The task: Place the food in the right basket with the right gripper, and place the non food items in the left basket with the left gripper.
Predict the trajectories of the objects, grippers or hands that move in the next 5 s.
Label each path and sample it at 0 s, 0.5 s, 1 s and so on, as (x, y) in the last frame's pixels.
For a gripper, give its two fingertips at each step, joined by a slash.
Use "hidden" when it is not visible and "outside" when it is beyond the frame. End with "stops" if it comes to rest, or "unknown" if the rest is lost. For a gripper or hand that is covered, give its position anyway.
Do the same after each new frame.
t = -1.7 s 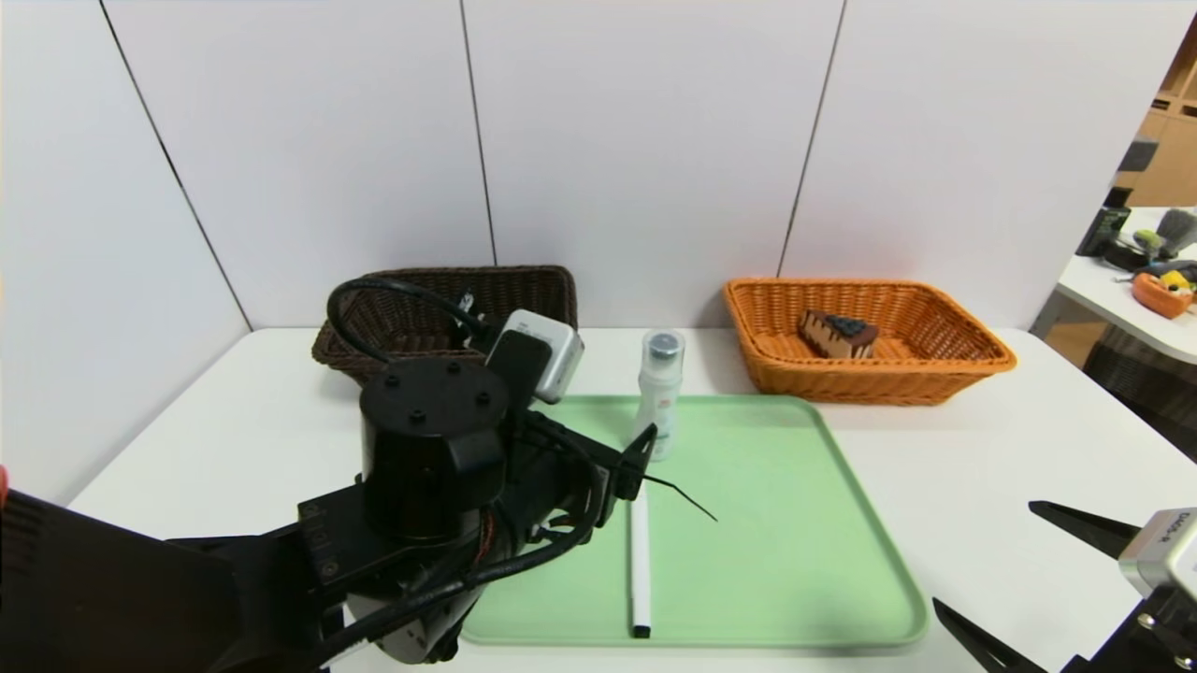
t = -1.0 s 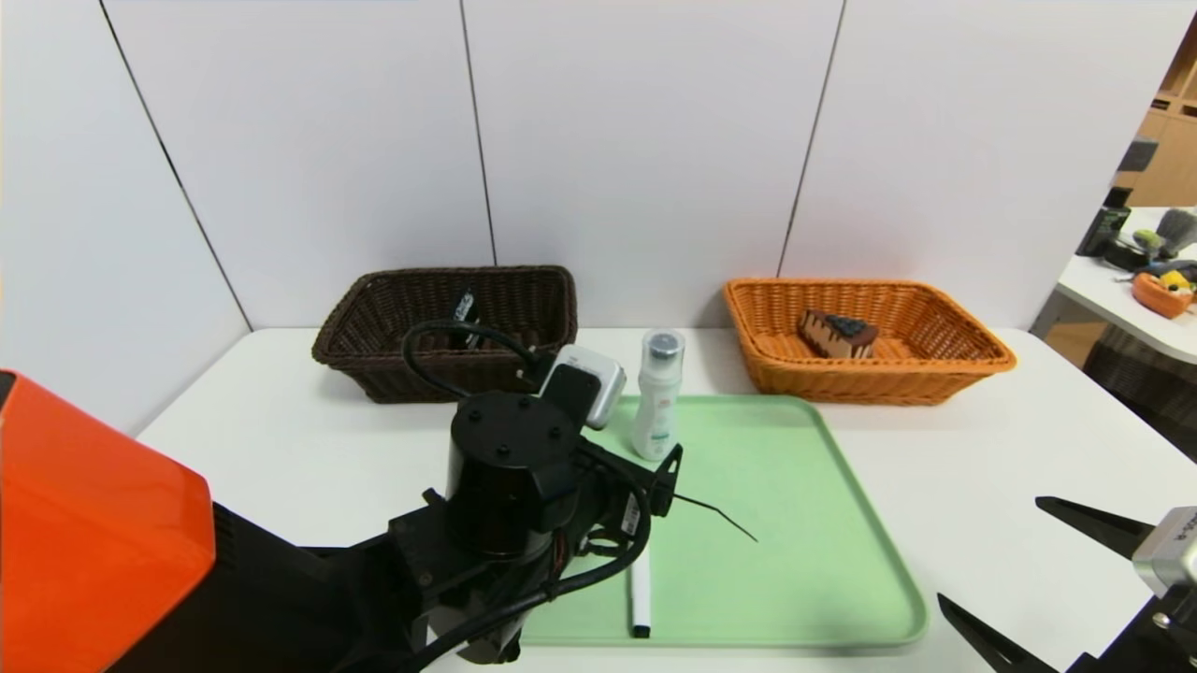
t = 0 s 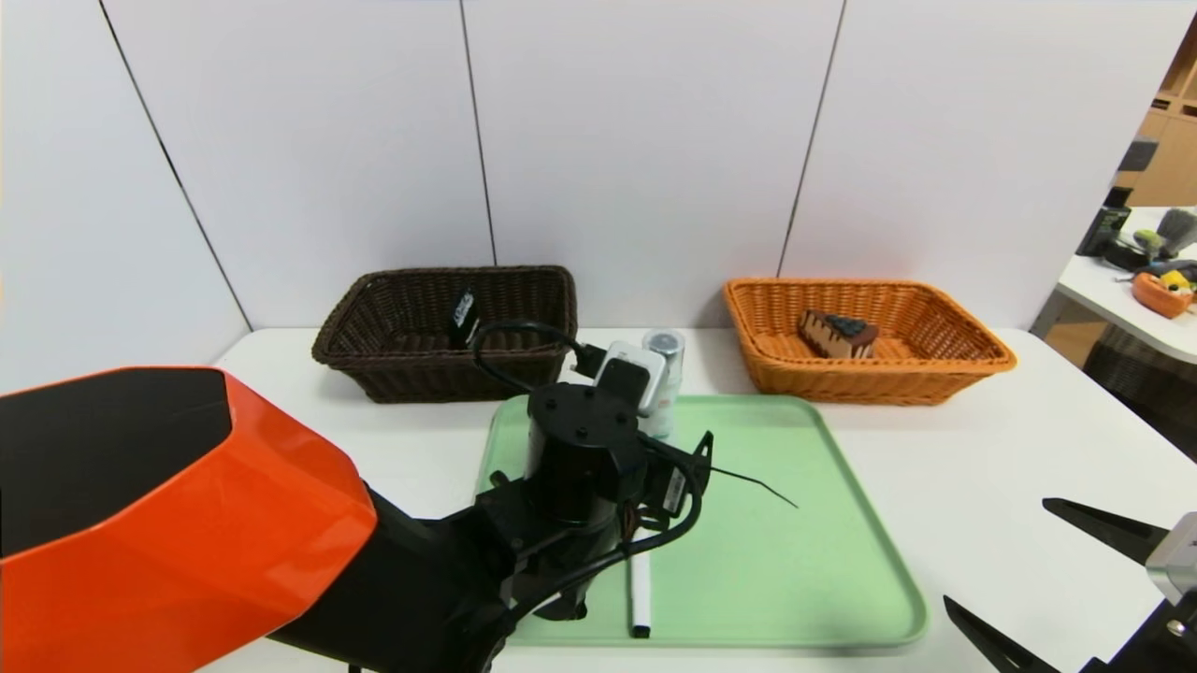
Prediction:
white bottle with clear cap: (658, 394) (658, 394) (658, 394) (658, 394) (658, 394) (657, 379) (660, 352) (655, 319) (627, 286) (567, 249) (497, 222)
robot's left gripper: (617, 399)/(708, 435) (628, 386)/(716, 419) (621, 384)/(704, 413) (618, 381)/(700, 409) (639, 383)/(677, 397) (644, 375)/(670, 384) (647, 354)/(674, 363) (644, 324)/(674, 335) (613, 305)/(644, 317) (552, 271)/(581, 287) (476, 233)/(499, 251)
robot's right gripper: (952, 604)/(1045, 512) (954, 605)/(1047, 512) (954, 606)/(1047, 512) (954, 615)/(1046, 521) (955, 619)/(1045, 524) (957, 624)/(1047, 528) (959, 627)/(1050, 532) (960, 627)/(1052, 531) (965, 628)/(1058, 532) (973, 635)/(1065, 538) (973, 634)/(1066, 536)

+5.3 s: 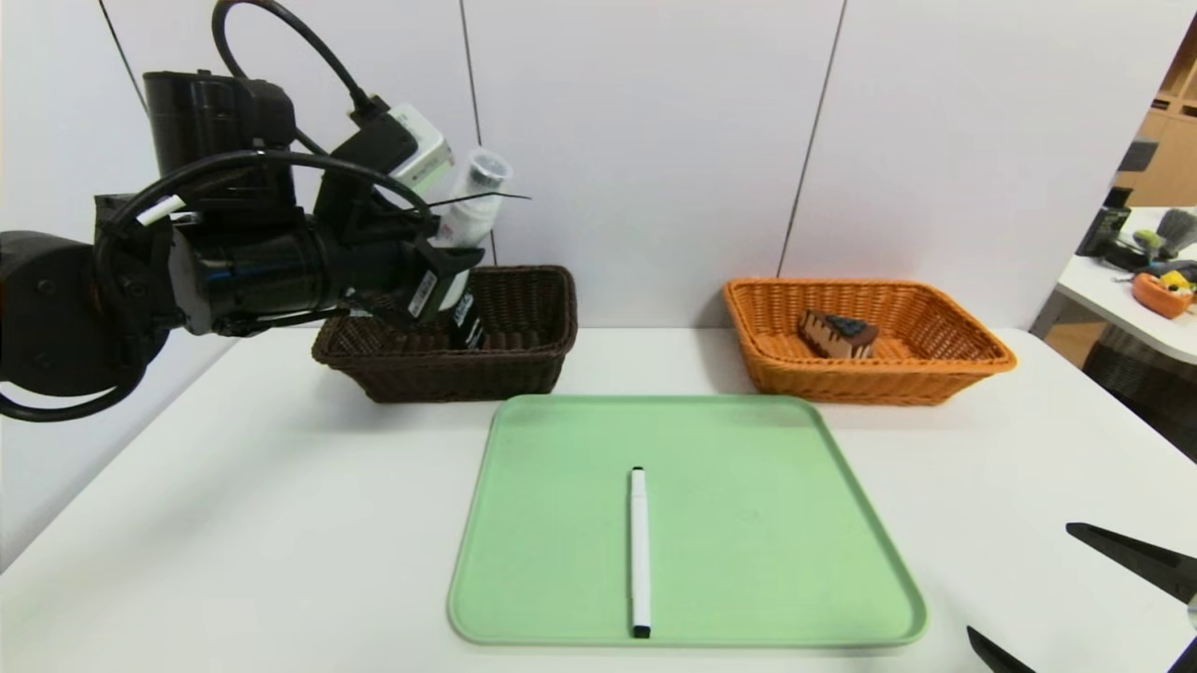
white bottle with clear cap: (464, 213) (431, 217) (423, 220) (437, 230) (448, 251) (453, 271) (450, 282) (461, 306) (479, 333) stops
robot's left gripper: (454, 230)/(475, 251) (419, 215)/(435, 240) (419, 220)/(429, 246) (436, 231)/(444, 255) (444, 254)/(450, 277) (451, 275)/(455, 297) (446, 285)/(450, 306) (441, 281)/(449, 314) (436, 263)/(450, 318) (393, 220)/(411, 289) (356, 187)/(370, 278)
robot's right gripper: (974, 635)/(1067, 538) (980, 642)/(1073, 543) (984, 647)/(1077, 547) (988, 656)/(1081, 555) (988, 665)/(1080, 562) outside/(1079, 570) outside/(1077, 578) outside/(1076, 579) stops

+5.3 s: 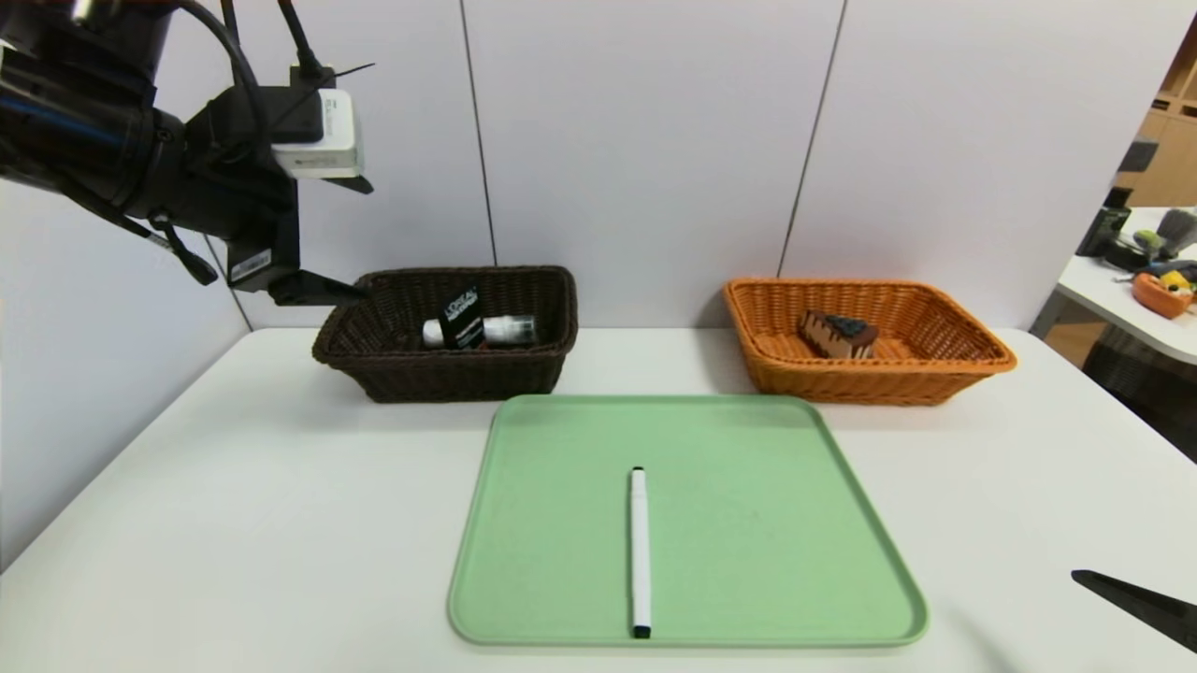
robot's left gripper: (366, 200)/(373, 301) (409, 257)/(398, 372) (431, 302)/(394, 420) (468, 323)/(409, 434) (488, 312)/(439, 427) (493, 299)/(519, 406) (464, 340)/(565, 389) (391, 430)/(523, 425) (464, 459)/(606, 446) (541, 514)/(687, 521) (573, 543)/(712, 567)
robot's right gripper: outside/(1073, 585) outside/(1079, 583) outside/(1087, 585) outside/(1097, 602) outside/(1105, 601) outside/(1108, 604) stops

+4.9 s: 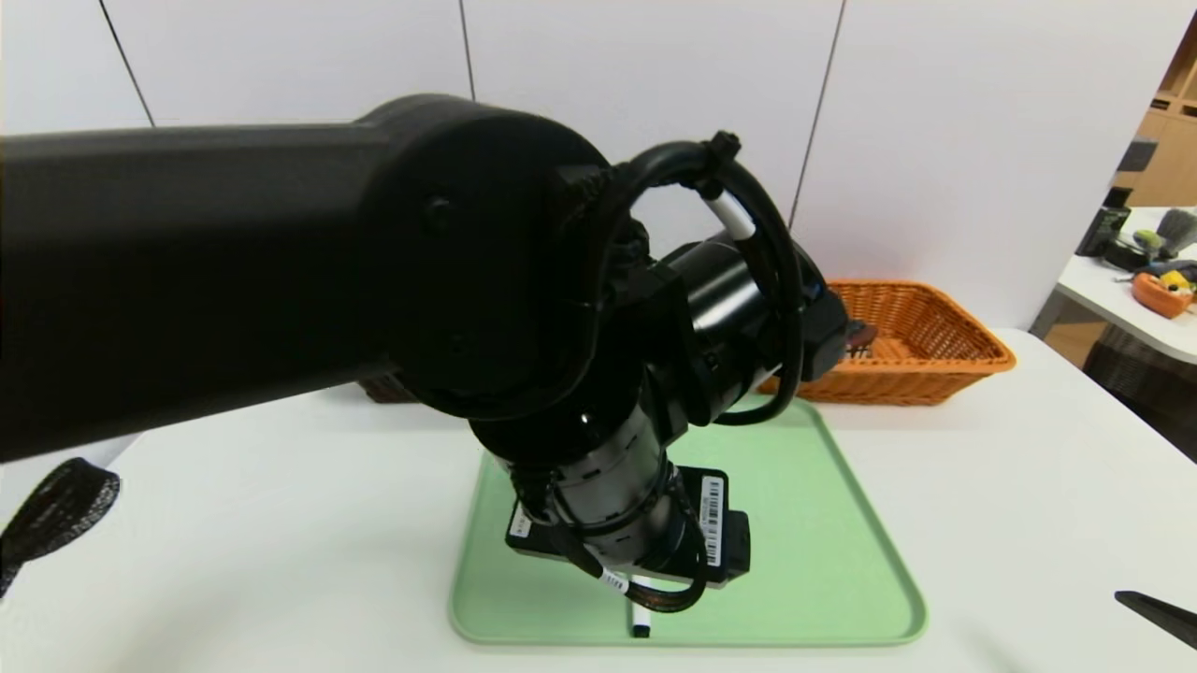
white marker pen: (640, 551) (640, 551) (640, 551) (640, 551) (640, 551) (640, 551) (640, 551) (624, 548) (623, 525) (625, 497) (608, 448)
robot's left gripper: (572, 542)/(713, 565) (577, 542)/(705, 567) (576, 549)/(701, 575) (584, 545)/(700, 569) (578, 537)/(684, 562) (572, 533)/(673, 554) (581, 533)/(669, 549) (618, 543)/(629, 545) (622, 536)/(630, 538) (632, 509)/(641, 510) (610, 435)/(621, 440)

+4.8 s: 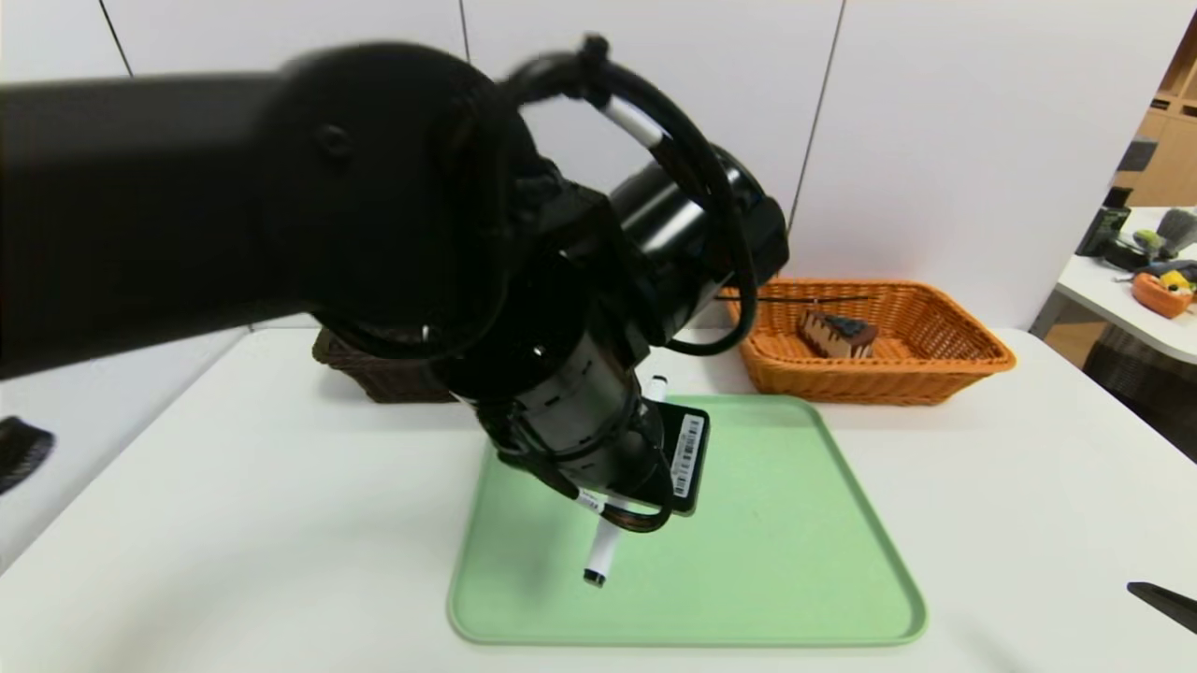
white marker pen: (627, 480) (578, 399) (495, 340) (435, 313) (429, 304) (430, 306) (434, 312) (437, 317) (436, 318) hidden hidden
robot's left gripper: (626, 468)/(636, 471) (570, 395)/(578, 402) (480, 336)/(483, 344) (428, 314)/(428, 321) (422, 305)/(423, 312) (431, 302)/(431, 308) (436, 317)/(437, 323) (433, 320)/(434, 325) (429, 306)/(434, 338) (414, 281)/(423, 343) (363, 282)/(377, 366)

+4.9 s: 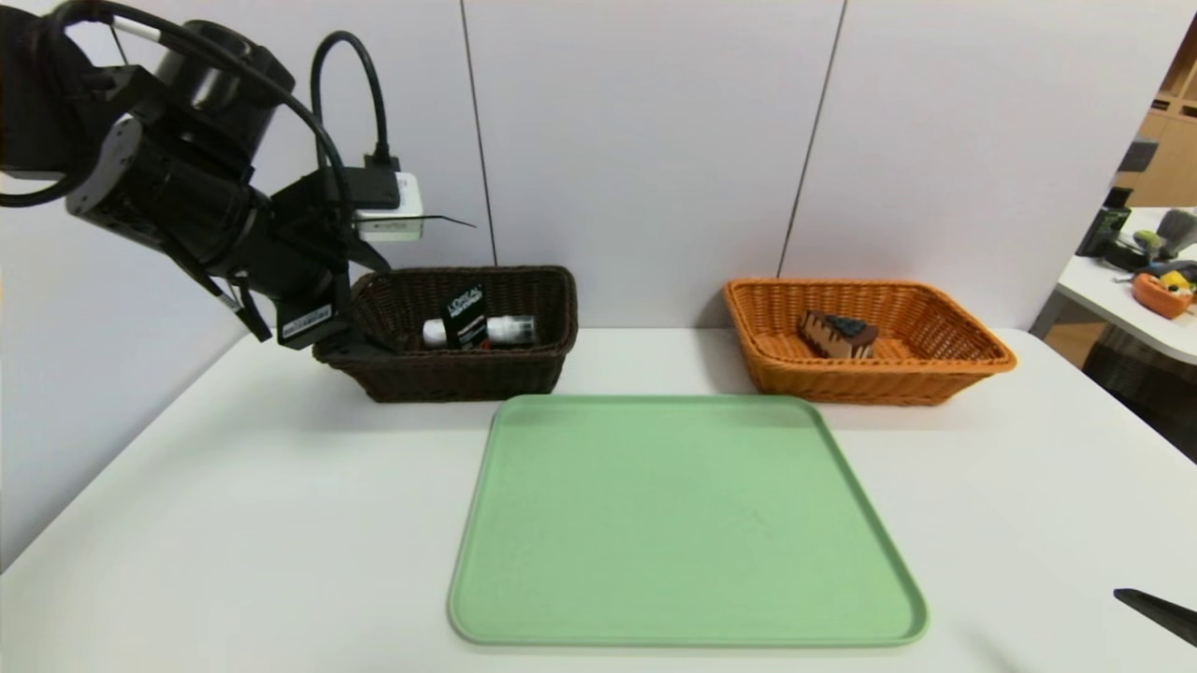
robot's left gripper: (380, 275)/(392, 353) (314, 320)/(333, 420) (265, 395)/(303, 506) (217, 463)/(285, 564) (177, 522)/(265, 607) (113, 571)/(219, 643) (56, 606)/(179, 661) (19, 641)/outside outside outside outside
robot's right gripper: outside/(1112, 604) outside/(1109, 604) outside/(1115, 589) (1033, 670)/(1133, 563) (1056, 623)/(1172, 537) (1080, 596)/outside (1110, 554)/outside (1163, 537)/outside (1195, 589)/outside outside outside

